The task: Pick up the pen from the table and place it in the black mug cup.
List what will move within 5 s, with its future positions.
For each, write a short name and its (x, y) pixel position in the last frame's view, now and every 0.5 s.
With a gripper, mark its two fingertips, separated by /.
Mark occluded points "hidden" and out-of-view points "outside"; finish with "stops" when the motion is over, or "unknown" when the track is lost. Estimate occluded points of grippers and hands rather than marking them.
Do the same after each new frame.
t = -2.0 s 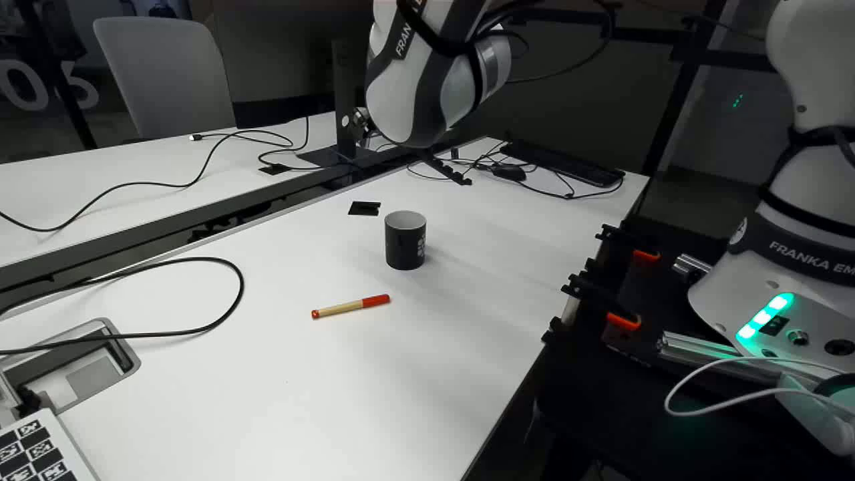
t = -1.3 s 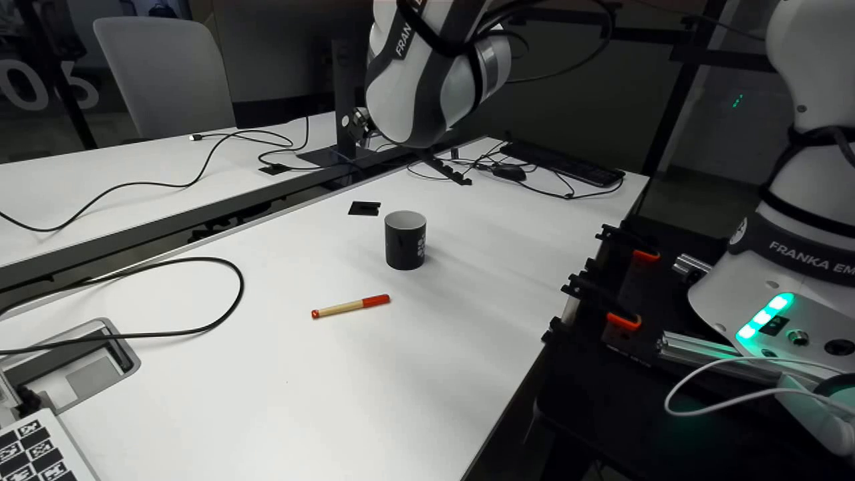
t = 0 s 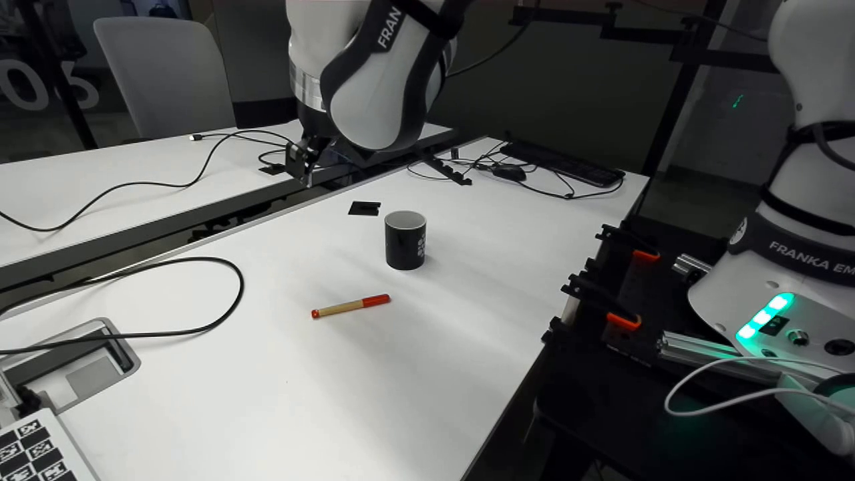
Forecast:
gripper: (337, 153)/(306, 183) (340, 161)/(316, 195) (337, 173)/(314, 209) (328, 184)/(307, 221) (327, 186)/(306, 223) (310, 210)/(301, 252) (318, 244)/(324, 284) (322, 248)/(332, 287) (304, 266)/(314, 307) (306, 283)/(315, 324) (309, 285)/(316, 327)

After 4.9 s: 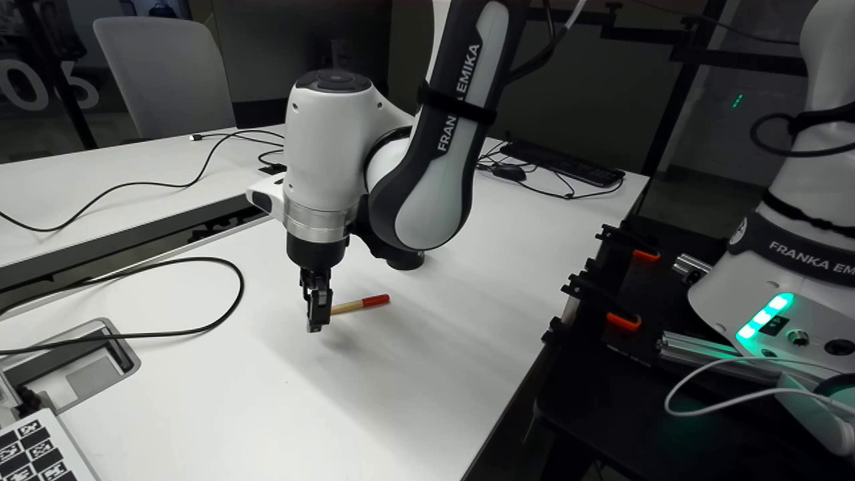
gripper: (306, 286)/(314, 328) (320, 285)/(327, 327) (313, 296)/(321, 339) (324, 290)/(331, 331) (324, 287)/(331, 324) (327, 296)/(331, 318) (306, 329)/(306, 330) (311, 314)/(314, 329) (330, 288)/(347, 317) (352, 279)/(377, 305) (329, 279)/(353, 309)

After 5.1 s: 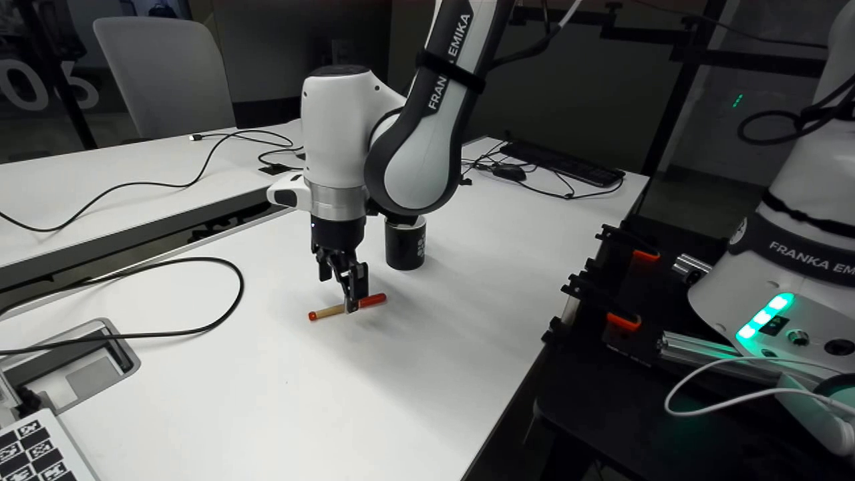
tan pen with red cap: (347, 307) (347, 307) (347, 307) (347, 307) (347, 307) (345, 304) (336, 301) (324, 295) (321, 275) (323, 270) (289, 239)
gripper: (326, 280)/(350, 310) (320, 290)/(339, 325) (320, 297)/(334, 334) (326, 292)/(339, 329) (337, 291)/(348, 325) (336, 302)/(340, 317) (332, 303)/(333, 309) (311, 296)/(312, 303) (310, 275)/(310, 281) (313, 269)/(313, 275) (279, 244)/(278, 251)

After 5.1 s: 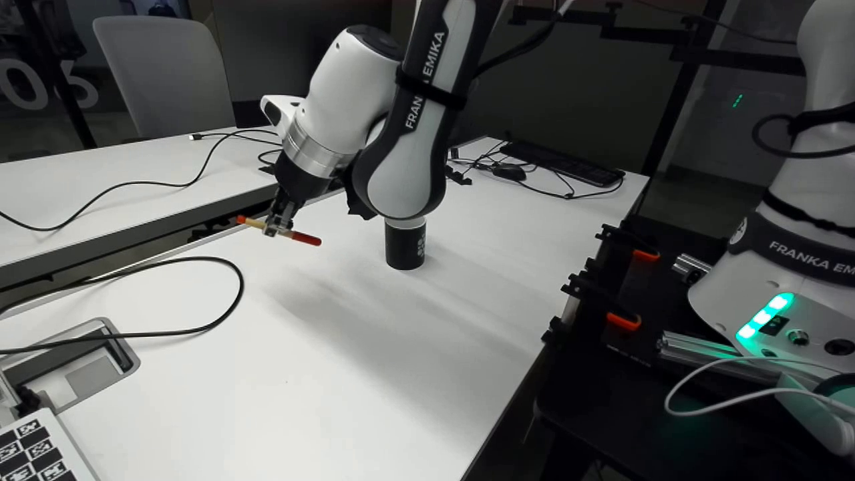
tan pen with red cap: (279, 230) (302, 214) (309, 210) (309, 182) (327, 175) (354, 181) (381, 188) hidden hidden hidden hidden
gripper: (269, 228)/(268, 234) (293, 209)/(290, 214) (301, 205)/(297, 210) (298, 179)/(293, 184) (323, 158)/(317, 161) (372, 179)/(366, 182) (374, 181)/(368, 184) (378, 180)/(372, 182) (395, 178)/(388, 180) (402, 178)/(395, 180) (403, 178)/(394, 180)

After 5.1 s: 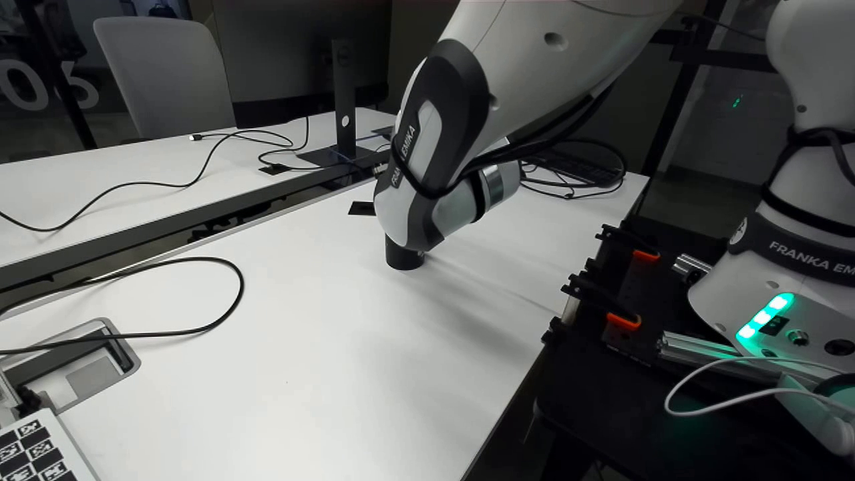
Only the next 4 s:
gripper: (404, 177)/(393, 180) (415, 171)/(379, 181) (412, 171)/(372, 187) (418, 156)/(386, 183) (416, 154)/(397, 191) (391, 153)/(384, 195) (389, 147)/(380, 186) (342, 132)/(341, 174) (343, 139)/(356, 182)

